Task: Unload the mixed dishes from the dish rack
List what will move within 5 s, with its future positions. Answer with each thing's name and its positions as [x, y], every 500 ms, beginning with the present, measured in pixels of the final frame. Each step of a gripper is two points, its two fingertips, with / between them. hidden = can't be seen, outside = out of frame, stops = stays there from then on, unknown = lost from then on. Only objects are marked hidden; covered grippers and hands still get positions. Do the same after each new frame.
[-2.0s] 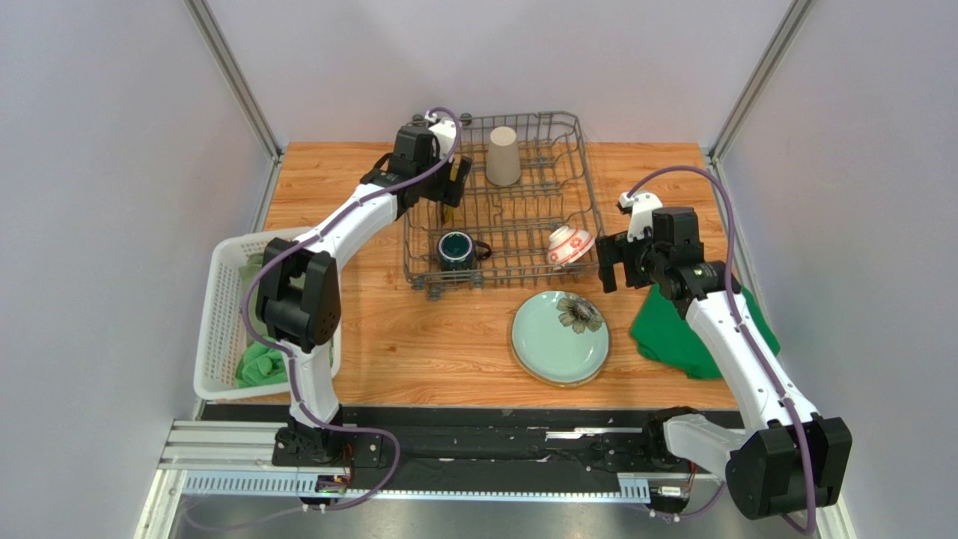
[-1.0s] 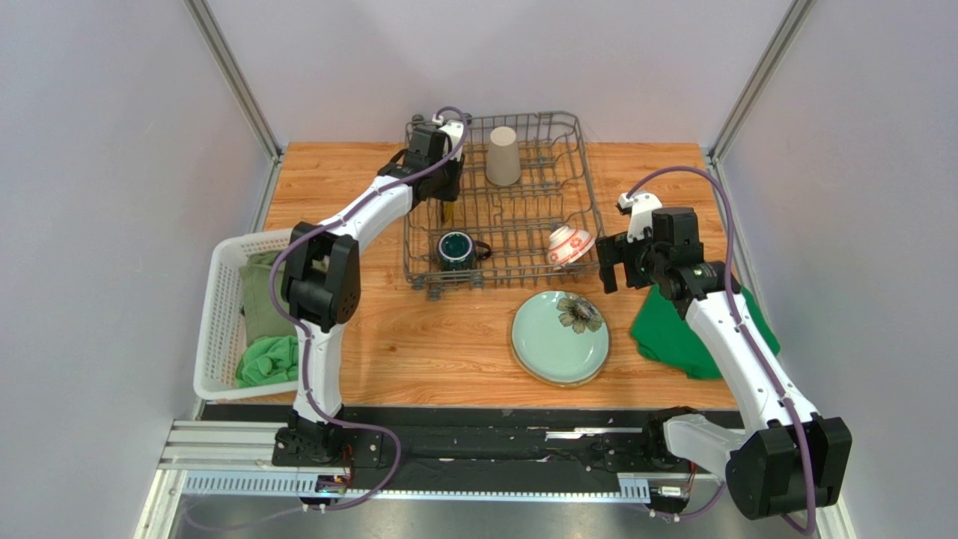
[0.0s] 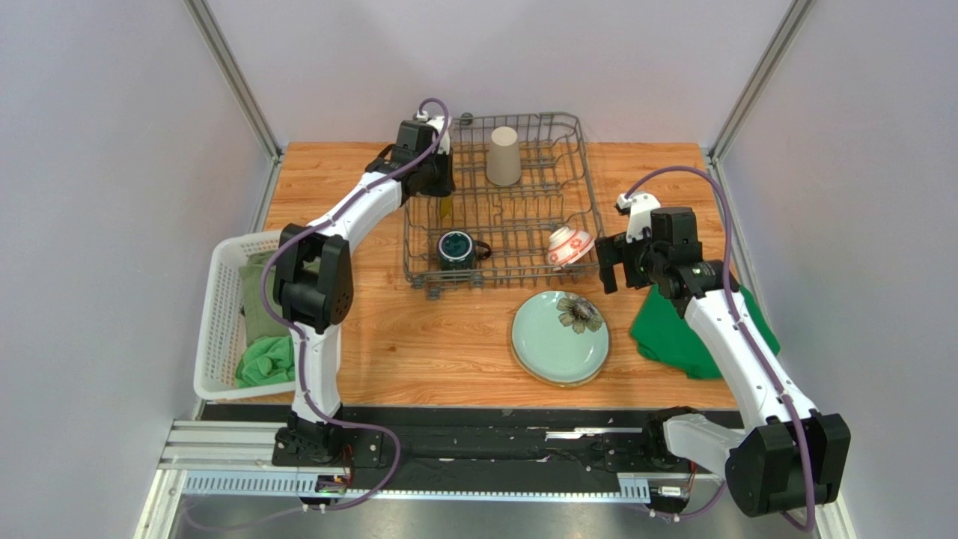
yellow patterned plate: [445, 199] [439, 165] [456, 162] [506, 210] [545, 263] [566, 312] [568, 334] stops
robot's left gripper: [450, 187]/[453, 187] [444, 166]/[447, 167] [442, 150]/[444, 151] [497, 230]/[498, 232] [538, 285]/[539, 288] [558, 343]/[557, 346] [557, 354]/[556, 356] [557, 354]/[555, 359] [554, 356]/[550, 366] [550, 359]/[545, 372] [546, 349]/[541, 362]
robot's right gripper: [601, 276]/[643, 263] [601, 277]/[642, 264] [603, 276]/[645, 263] [622, 269]/[667, 261] [642, 266]/[688, 264] stops

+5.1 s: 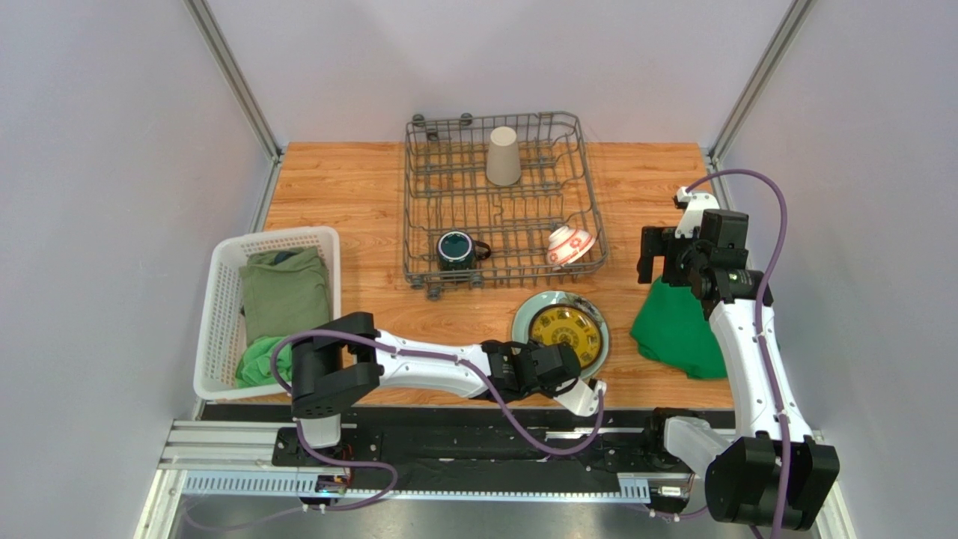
red and white bowl: [569, 247] [569, 247] [569, 247] [569, 247] [569, 247] [569, 247] [569, 247] [569, 247] [559, 240] [546, 230] [541, 227]
robot's left gripper: [546, 347]/[541, 361] [533, 342]/[528, 356] [522, 323]/[519, 338] [479, 250]/[490, 285] [439, 199]/[465, 234] [427, 203]/[455, 234] [423, 202]/[451, 233] [418, 205]/[447, 235] [417, 208]/[445, 238] [416, 210]/[444, 240] [415, 216]/[443, 246]
robot's right gripper: [639, 267]/[684, 266] [638, 267]/[683, 266] [637, 267]/[683, 266] [636, 267]/[681, 265] [633, 267]/[678, 264] [612, 258]/[650, 254] [589, 241]/[618, 245] [568, 244]/[592, 251] [561, 244]/[584, 250] [558, 245]/[582, 250] [548, 221]/[574, 221]

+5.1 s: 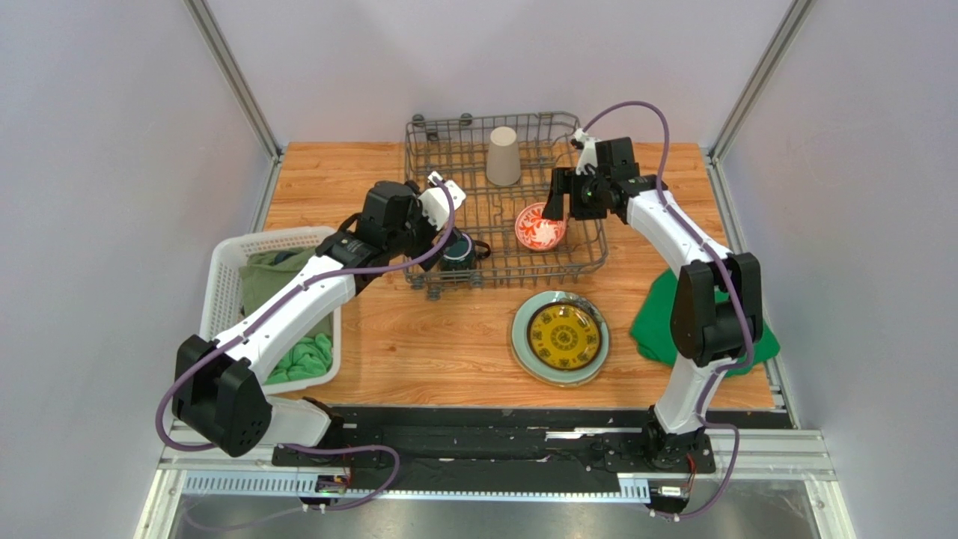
red and white bowl: [540, 226] [537, 228] [537, 228] [538, 227] [538, 219] [537, 211] [527, 248] [505, 309] [487, 341] [483, 340] [481, 334]
robot's left gripper: [415, 216]/[443, 246] [414, 218]/[441, 247] [412, 220]/[439, 250] [412, 224]/[439, 253] [411, 223]/[438, 252] [404, 217]/[433, 245] [376, 208]/[410, 230] [365, 209]/[400, 229] stops
robot's right gripper: [544, 216]/[571, 215] [545, 221]/[573, 218] [554, 224]/[569, 221] [559, 224]/[561, 224] [558, 217]/[559, 217] [560, 191]/[560, 191] [548, 233]/[548, 233] [516, 297]/[516, 297] [495, 326]/[495, 326] [490, 322]/[490, 321] [486, 317]/[487, 314]

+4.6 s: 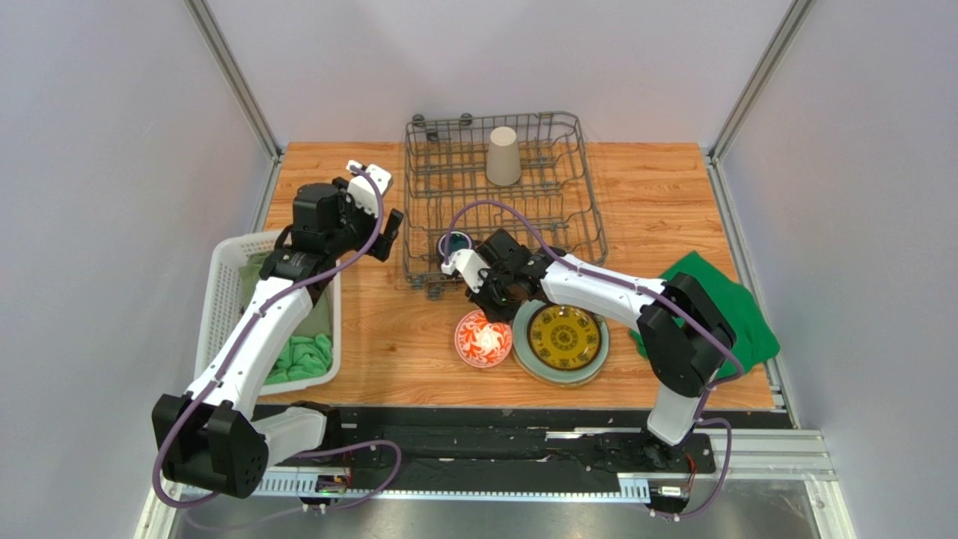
robot's left gripper: [361, 212]/[396, 232] [361, 214]/[396, 234] [361, 213]/[396, 233] [363, 214]/[398, 234] [381, 219]/[412, 240] [410, 203]/[437, 229] [406, 205]/[434, 230] [389, 214]/[418, 240] [380, 215]/[410, 241] [365, 217]/[397, 241] [361, 221]/[393, 245]
robot's right gripper: [490, 320]/[490, 319] [486, 316]/[488, 312] [488, 317]/[492, 309] [492, 319]/[496, 310] [497, 300]/[506, 282] [528, 259]/[557, 232] [515, 218]/[548, 191] [500, 240]/[517, 213] [495, 253]/[504, 223] [490, 263]/[494, 235] [483, 265]/[485, 238]

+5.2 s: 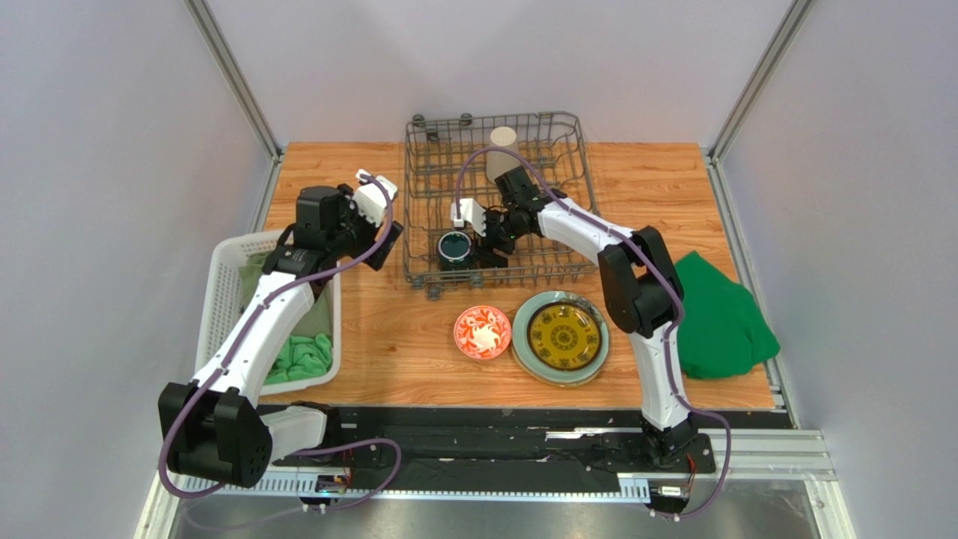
dark green mug: [458, 252] [457, 252] [457, 250] [457, 250] [458, 243] [452, 217] [449, 195] [439, 197] [434, 200] [428, 206] [424, 211]
robot's left gripper: [358, 220]/[391, 244] [356, 220]/[388, 243] [356, 223]/[388, 247] [356, 222]/[389, 246] [358, 221]/[391, 245] [361, 213]/[395, 237] [369, 203]/[403, 230] [377, 199]/[409, 228] [392, 194]/[421, 223] [400, 198]/[419, 216] [399, 200]/[406, 206]
robot's right gripper: [482, 266]/[482, 240] [478, 259]/[478, 244] [479, 255]/[479, 251] [479, 255]/[480, 251] [481, 247]/[482, 242] [474, 229]/[476, 225] [465, 218]/[467, 216] [455, 215]/[456, 215] [451, 221]/[451, 222] [444, 228]/[444, 230] [438, 235]/[438, 236]

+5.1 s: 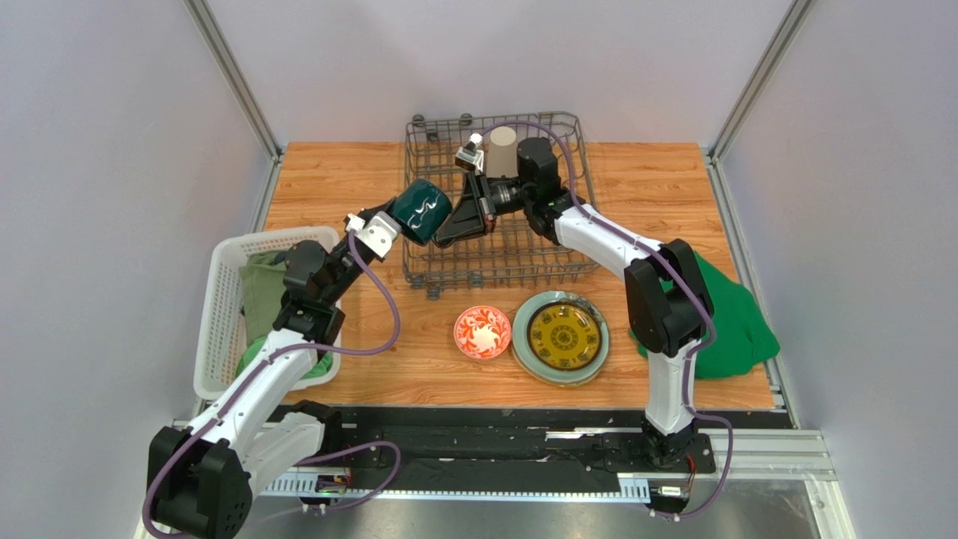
dark green mug: [424, 213] [419, 222] [415, 230] [409, 251] [400, 295] [402, 322] [411, 325] [418, 326] stops
robot's left gripper: [399, 200]/[405, 206] [398, 213]/[398, 213] [395, 222]/[395, 222] [384, 225]/[384, 225] [382, 283]/[382, 283] [391, 313]/[391, 313] [404, 315]/[404, 315] stops
robot's right gripper: [437, 238]/[437, 239] [434, 245]/[434, 252] [443, 238]/[443, 245] [456, 230]/[465, 230] [472, 224]/[486, 216] [481, 219]/[498, 209] stops

